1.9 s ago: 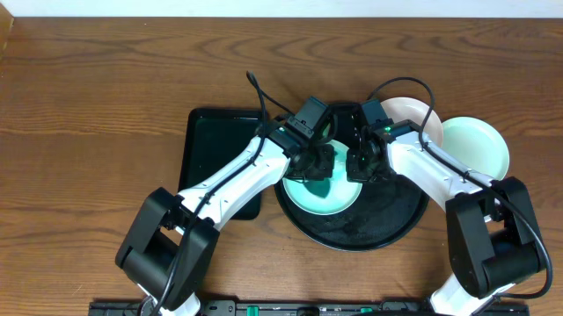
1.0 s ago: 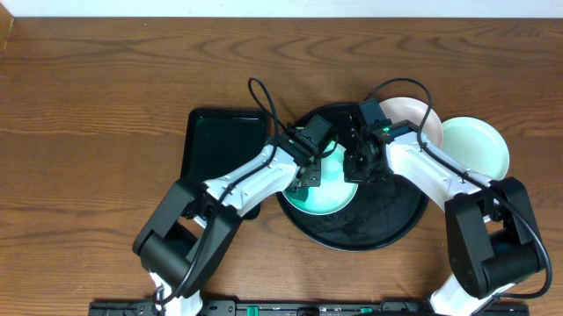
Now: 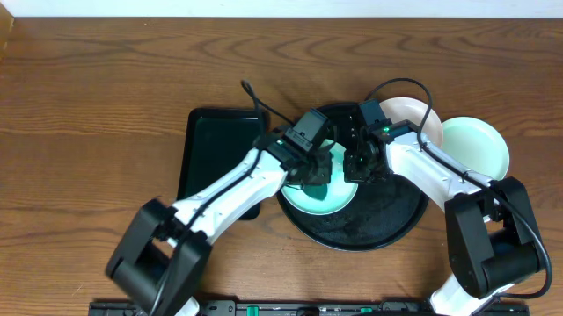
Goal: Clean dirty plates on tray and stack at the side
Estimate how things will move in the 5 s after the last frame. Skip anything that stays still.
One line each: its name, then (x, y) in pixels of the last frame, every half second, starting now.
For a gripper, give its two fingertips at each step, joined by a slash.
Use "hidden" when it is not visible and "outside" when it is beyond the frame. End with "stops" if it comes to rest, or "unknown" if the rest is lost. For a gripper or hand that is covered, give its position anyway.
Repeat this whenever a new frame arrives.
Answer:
green sponge: (318, 176) (319, 179) (320, 182) (316, 180) (308, 174) (297, 165) (294, 168) (296, 173) (306, 177) (319, 180) (304, 166)
robot's left gripper: (318, 172)/(320, 172) (299, 170)/(302, 170) (310, 180)/(312, 180) (325, 181)/(327, 181) (309, 175)/(311, 174) (300, 161)/(301, 160) (293, 166)/(295, 166) (295, 169)/(297, 169) (311, 176)/(313, 176) (322, 178)/(324, 178) (303, 161)/(306, 161)

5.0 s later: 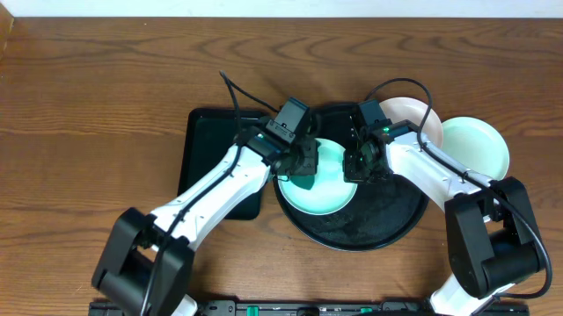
green sponge: (304, 166) (299, 175) (309, 178) (320, 177) (323, 172) (325, 175) (325, 177) (323, 178) (317, 176) (306, 168) (296, 160)
robot's left gripper: (303, 161)/(306, 161) (297, 173)/(299, 173) (319, 175)/(321, 175) (323, 175)/(325, 175) (326, 167)/(328, 167) (328, 171)/(330, 171) (328, 173)/(330, 173) (325, 178)/(328, 178) (322, 176)/(324, 176) (320, 176)/(322, 176) (297, 154)/(299, 154)

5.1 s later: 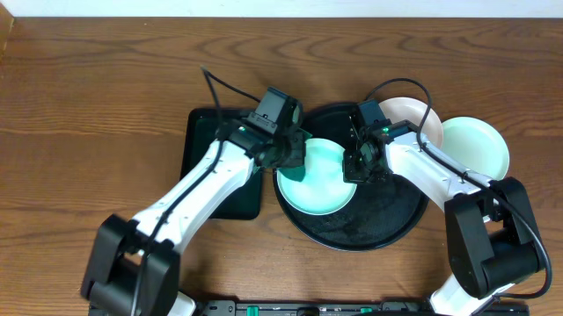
green sponge: (295, 158) (249, 163) (239, 173) (236, 176) (233, 180) (228, 186) (222, 183) stops
robot's left gripper: (293, 152)/(295, 152) (242, 157)/(245, 157) (233, 169)/(235, 169) (228, 171)/(231, 171) (225, 176)/(228, 176) (223, 183)/(225, 182) (216, 181)/(218, 181) (215, 182)/(220, 181) (212, 182)/(222, 180) (212, 182)/(223, 181) (205, 166)/(221, 163)

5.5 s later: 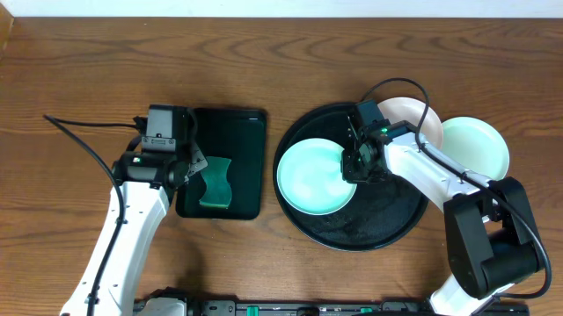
mint green plate: (317, 176) (317, 176) (317, 176) (322, 170) (306, 154) (276, 132) (254, 115) (242, 104) (236, 93) (224, 88) (208, 96)
robot's right gripper: (350, 175)/(357, 176) (353, 176)/(353, 176) (354, 177)/(354, 177) (361, 173)/(361, 173) (355, 147)/(355, 147) (317, 125)/(317, 125) (293, 120)/(293, 120) (282, 98)/(282, 98) (280, 82)/(280, 82) (264, 76)/(264, 76) (241, 87)/(241, 87)

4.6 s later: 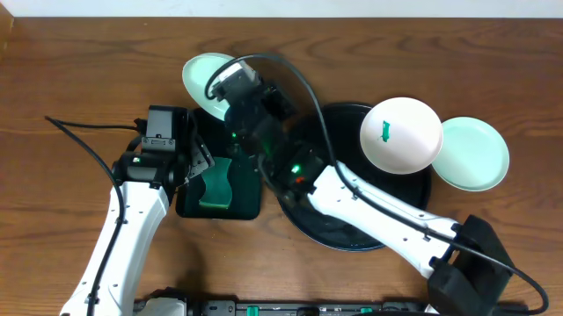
mint green plate: (221, 88) (205, 98) (210, 99) (214, 100) (219, 101) (227, 107) (250, 121) (278, 116) (356, 99) (461, 109) (494, 140)
robot's right gripper: (260, 76)/(260, 76) (240, 88)/(240, 88) (244, 88)/(244, 88) (244, 88)/(244, 88) (244, 88)/(244, 88) (248, 93)/(248, 93) (280, 101)/(280, 101) (307, 108)/(307, 108) (409, 96)/(409, 96) (519, 132)/(519, 132) (544, 165)/(544, 165)

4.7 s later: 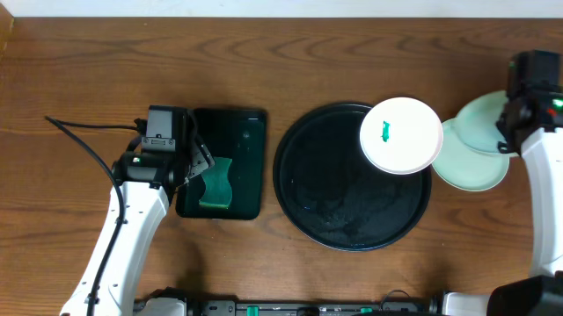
mint green plate: (494, 124) (494, 151) (485, 159) (477, 160) (475, 159) (474, 157) (473, 155) stops
robot's right gripper: (545, 148)/(545, 148) (536, 176)/(536, 176) (520, 186)/(521, 188) (516, 178)/(525, 193) (529, 192)/(529, 192) (510, 184)/(511, 185) (487, 196)/(488, 196) (439, 188)/(453, 198) (409, 193)/(428, 199) (421, 203)/(424, 204) (418, 203)/(419, 203)

